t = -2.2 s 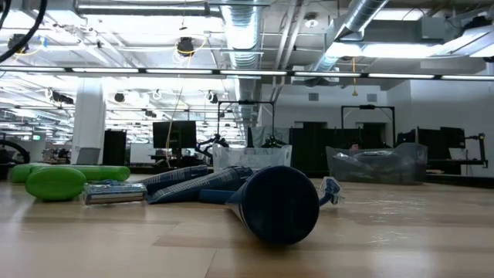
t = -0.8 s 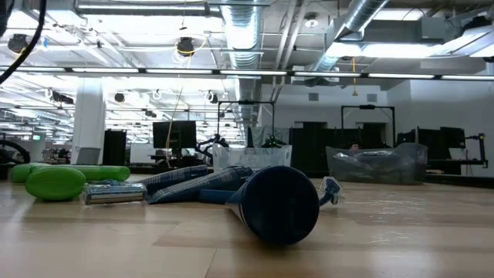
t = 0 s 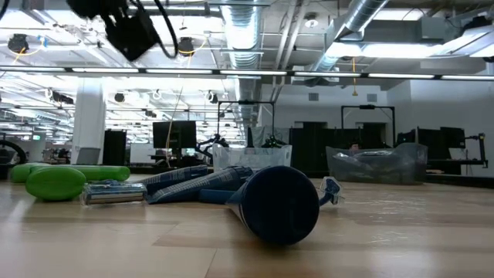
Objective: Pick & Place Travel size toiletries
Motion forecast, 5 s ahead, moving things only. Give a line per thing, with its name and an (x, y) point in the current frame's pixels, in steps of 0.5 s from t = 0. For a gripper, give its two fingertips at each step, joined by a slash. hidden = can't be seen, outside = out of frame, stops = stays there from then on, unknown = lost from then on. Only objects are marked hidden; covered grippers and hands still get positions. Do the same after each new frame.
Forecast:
blue razor with clear cap: (113, 192) (113, 192) (113, 192) (113, 192) (119, 188) (178, 49) hidden hidden hidden hidden hidden
green bottle: (56, 184) (58, 184) (61, 184) (63, 184) (39, 184) (28, 185) stops
robot's left gripper: (148, 45)/(121, 9) (156, 127)/(111, 109) (137, 173)/(80, 166) (133, 197)/(94, 198) (120, 193)/(115, 193) (196, 44)/(193, 41) outside outside outside outside outside

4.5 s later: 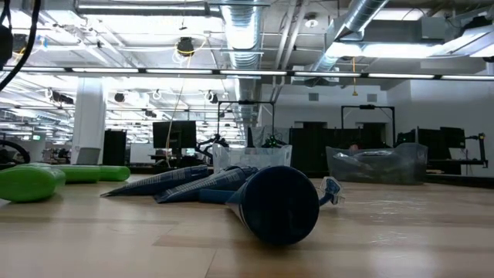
blue razor with clear cap: (272, 196) (272, 196) (272, 196) (272, 196) (272, 196) (272, 196) (273, 197) (273, 180) (272, 137) (240, 71) (149, 19)
robot's left gripper: outside outside outside (174, 63)/(171, 38) (250, 72)/(245, 56) (251, 127)/(238, 121) (237, 191)/(220, 193) (230, 206)/(227, 207) (233, 175)/(232, 175) (221, 68)/(221, 67) (128, 7)/(126, 4)
robot's right gripper: outside outside (327, 13)/(325, 24) (334, 11)/(331, 20) outside/(351, 9) outside/(342, 5) outside outside outside outside outside

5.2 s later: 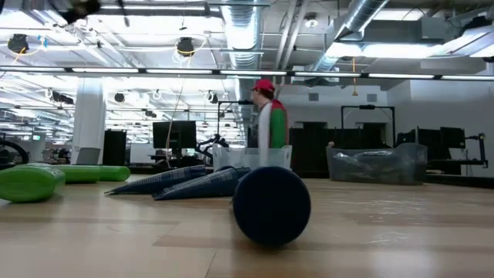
dark blue tube: (271, 205) (269, 205) (269, 205) (269, 205) (269, 205) (269, 205) (269, 205) (269, 205) (269, 206) (279, 208) (315, 89)
robot's right gripper: outside outside outside outside outside (315, 13)/(323, 33) (269, 38)/(291, 70) (244, 77)/(292, 102) (219, 225)/(308, 226) (271, 247)/(302, 245) (313, 104)/(324, 108)

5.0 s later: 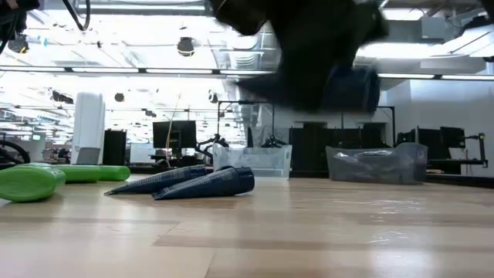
robot's left gripper: outside outside outside outside outside outside outside outside (142, 64)/(146, 59) (139, 86)/(144, 83) (105, 31)/(105, 31)
robot's right gripper: (313, 104)/(324, 108) (397, 9)/(395, 18) outside outside outside outside outside outside outside outside outside

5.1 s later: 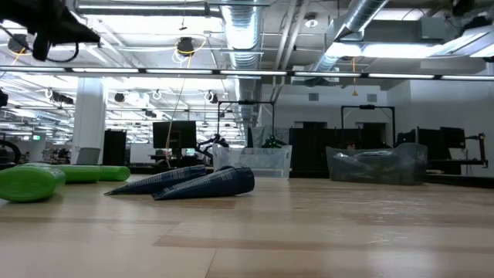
dark blue tube: (211, 178) (211, 178) (211, 178) (211, 178) (211, 178) (213, 178) (220, 174) (234, 150) (248, 126) (262, 86) hidden
dark blue tube: (161, 181) (161, 181) (161, 181) (161, 181) (161, 181) (159, 181) (150, 181) stops
robot's left gripper: (102, 41)/(102, 41) (111, 60)/(111, 60) (122, 75)/(122, 75) (124, 73)/(124, 73) (129, 82)/(129, 82) (130, 79)/(130, 79) stops
robot's right gripper: outside outside (245, 43)/(258, 56) (212, 113)/(235, 121) (210, 153)/(237, 158) (207, 169)/(236, 173) (216, 188)/(243, 189) (237, 190)/(249, 190) (252, 159)/(260, 161) (321, 30)/(325, 42) outside

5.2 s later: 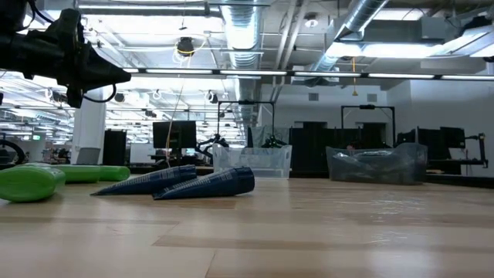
robot's right gripper: outside outside outside outside (313, 27)/(298, 53) (236, 109)/(223, 118) (261, 55)/(248, 78) (275, 98)/(261, 107) (254, 163)/(239, 163) (247, 171)/(231, 168) (239, 191)/(228, 188)

